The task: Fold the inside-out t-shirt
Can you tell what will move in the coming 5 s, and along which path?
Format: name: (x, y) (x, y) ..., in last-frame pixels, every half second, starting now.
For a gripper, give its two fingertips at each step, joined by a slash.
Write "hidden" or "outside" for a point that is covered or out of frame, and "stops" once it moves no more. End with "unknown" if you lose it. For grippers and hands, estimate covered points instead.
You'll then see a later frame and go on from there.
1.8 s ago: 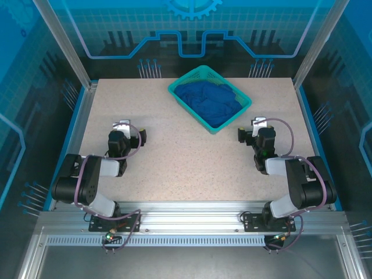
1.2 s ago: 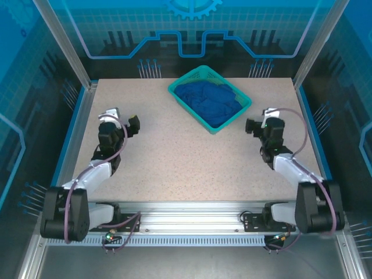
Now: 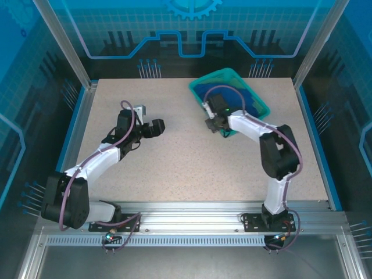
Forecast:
green plastic basket: (229, 101) (249, 101) (270, 101) (290, 101) stops
blue t-shirt: (228, 103) (247, 103) (265, 103) (284, 103) (284, 103) (272, 90) (216, 106) (188, 122) (183, 125) (181, 125) (180, 126)
robot's left gripper: (144, 126)/(162, 124) (147, 128)/(164, 126) (148, 129)/(165, 127) (151, 130)/(168, 128) (151, 130)/(169, 129) (153, 131)/(170, 130) (136, 129)/(155, 126) (141, 134)/(158, 131) (188, 150)/(202, 157) (186, 146)/(186, 146) (178, 139)/(178, 139)
robot's right gripper: (214, 124)/(217, 123) (260, 121)/(263, 120) (267, 117)/(277, 114) (282, 99)/(299, 103) (285, 99)/(287, 100) (292, 53)/(292, 53) (219, 59)/(219, 59) (205, 119)/(218, 118) (221, 126)/(234, 127) (225, 129)/(238, 131) (202, 134)/(212, 135)

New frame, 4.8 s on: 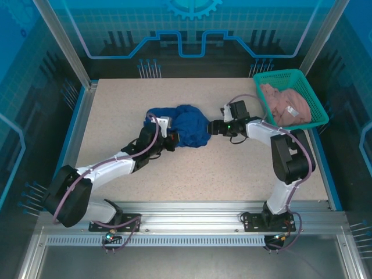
blue t-shirt: (179, 126) (180, 126) (174, 135) (171, 137) (173, 132) (188, 122) (188, 112) (187, 109) (198, 114) (208, 122) (213, 127)
robot's left gripper: (177, 135)/(178, 135) (174, 135)/(174, 135) (170, 114)/(170, 114) (171, 117)/(171, 117) (165, 111)/(166, 111) (157, 83)/(157, 83) (153, 81)/(153, 81) (139, 69)/(139, 69) (177, 69)/(177, 70) (180, 87)/(193, 88) (168, 114)/(181, 114)
robot's right gripper: (209, 130)/(221, 131) (208, 131)/(208, 131) (224, 93)/(231, 91) (184, 161)/(191, 155) (209, 105)/(209, 105) (240, 69)/(241, 69) (229, 77)/(230, 77) (228, 77)/(228, 77) (241, 54)/(241, 54) (224, 118)/(237, 115) (225, 172)/(234, 170)

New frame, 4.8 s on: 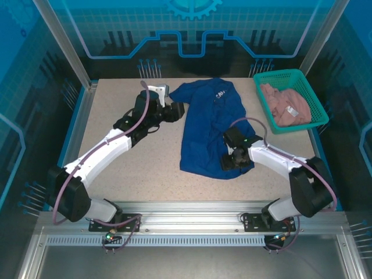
blue t-shirt: (213, 127) (212, 126) (210, 121) (203, 118) (204, 118) (206, 120) (204, 110) (196, 80) (188, 50) (187, 57) (190, 89)
robot's left gripper: (169, 106)/(182, 106) (167, 116)/(180, 116) (163, 129)/(176, 129) (174, 150)/(186, 153) (180, 161)/(191, 164) (187, 163)/(190, 164) (150, 117)/(151, 117) (122, 84)/(122, 84) (114, 33)/(114, 33) (113, 79)/(113, 79) (159, 167)/(161, 167)
robot's right gripper: (225, 166)/(236, 165) (228, 168)/(228, 168) (221, 149)/(222, 149) (213, 107)/(213, 107) (218, 91)/(218, 91) (220, 93)/(220, 93) (245, 101)/(245, 101) (280, 90)/(281, 90) (254, 30)/(254, 30) (259, 65)/(259, 65) (246, 149)/(246, 149)

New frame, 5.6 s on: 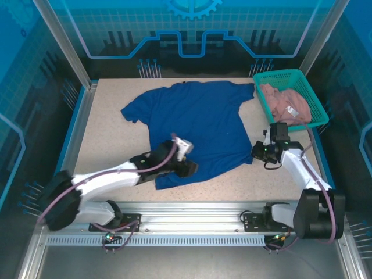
blue t-shirt: (195, 126) (195, 127) (195, 127) (194, 127) (193, 127) (190, 125) (191, 124) (188, 123) (182, 121) stops
robot's left gripper: (185, 159)/(195, 166) (208, 170)/(213, 178) (211, 173)/(211, 173) (204, 151)/(204, 151) (199, 138)/(199, 138) (196, 131)/(196, 131) (207, 116)/(207, 116) (207, 113)/(207, 113) (205, 106)/(205, 106) stops
robot's right gripper: (254, 153)/(257, 154) (257, 153)/(265, 157) (250, 153)/(259, 157) (224, 161)/(235, 158) (197, 167)/(203, 161) (195, 145)/(203, 141) (190, 132)/(200, 128) (190, 130)/(203, 126) (183, 129)/(198, 121) (181, 128)/(195, 121) (180, 125)/(195, 117)

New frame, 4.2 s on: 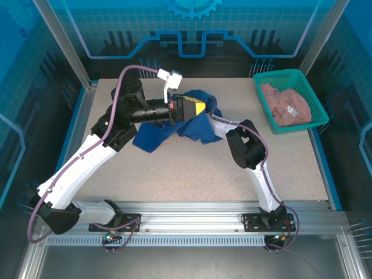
blue t-shirt: (182, 120) (183, 117) (183, 120) (187, 128) (188, 129) (188, 129) (188, 128) (185, 126) (184, 128) (187, 129) (188, 120)
robot's left gripper: (205, 106)/(205, 106) (205, 104)/(205, 104) (198, 101)/(198, 101) (173, 91)/(174, 91) (185, 142)/(196, 147) (196, 137)/(197, 137) (164, 111)/(165, 111) (155, 101)/(155, 101) (144, 95)/(144, 95) (149, 107)/(149, 107) (152, 124)/(152, 124)
robot's right gripper: (181, 129)/(196, 121) (179, 124)/(194, 116) (185, 129)/(195, 123) (191, 130)/(191, 130) (191, 132)/(191, 132) (192, 133)/(192, 133) (198, 136)/(198, 136) (195, 133)/(195, 133) (192, 130)/(192, 130) (191, 118)/(191, 118) (193, 93)/(193, 93)

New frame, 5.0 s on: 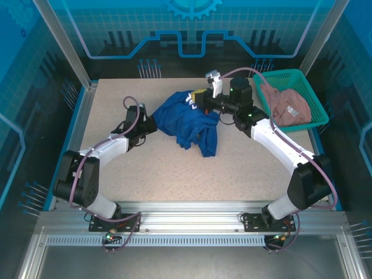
blue t-shirt: (188, 120) (192, 120) (198, 139) (192, 132) (191, 128) (203, 137) (202, 136) (198, 132) (202, 139) (197, 132) (189, 128)
robot's left gripper: (152, 123)/(152, 123) (154, 139)/(154, 139) (158, 125)/(168, 124) (188, 119)/(193, 119) (164, 118)/(165, 118) (153, 130)/(163, 126) (188, 129)/(194, 129) (162, 129)/(170, 127) (178, 119)/(189, 119) (197, 120)/(197, 120) (161, 84)/(161, 84)
robot's right gripper: (192, 95)/(193, 95) (202, 88)/(202, 88) (202, 106)/(202, 106) (201, 109)/(201, 108) (213, 93)/(213, 93) (210, 96)/(210, 96) (209, 98)/(209, 98) (216, 93)/(216, 93) (214, 103)/(214, 103) (216, 104)/(216, 104) (234, 115)/(234, 115)

